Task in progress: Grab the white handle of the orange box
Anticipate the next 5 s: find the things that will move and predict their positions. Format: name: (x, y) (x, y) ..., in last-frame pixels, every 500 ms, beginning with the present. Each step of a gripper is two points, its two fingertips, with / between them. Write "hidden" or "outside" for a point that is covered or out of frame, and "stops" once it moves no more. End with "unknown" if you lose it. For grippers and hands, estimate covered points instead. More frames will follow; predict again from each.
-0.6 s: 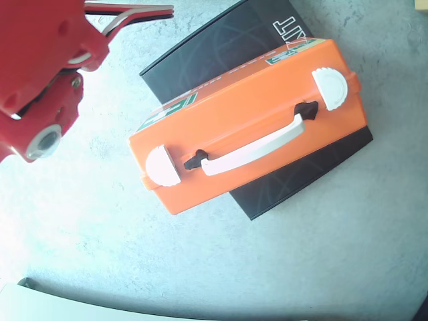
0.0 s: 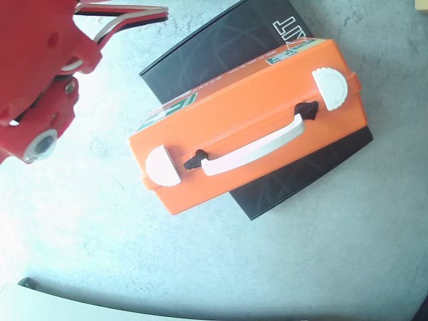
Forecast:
orange box with white handle: (248, 125) (248, 125) (248, 125) (248, 125) (248, 125) (248, 125) (248, 125) (262, 131) (281, 151) (278, 173) (276, 187)
red robot gripper: outside outside (221, 175)/(218, 150) (231, 174)/(225, 148) (246, 172)/(237, 145) (261, 171)/(249, 142) (276, 180)/(258, 150) (301, 191)/(282, 167) (320, 231)/(312, 207) (320, 273)/(322, 248) outside

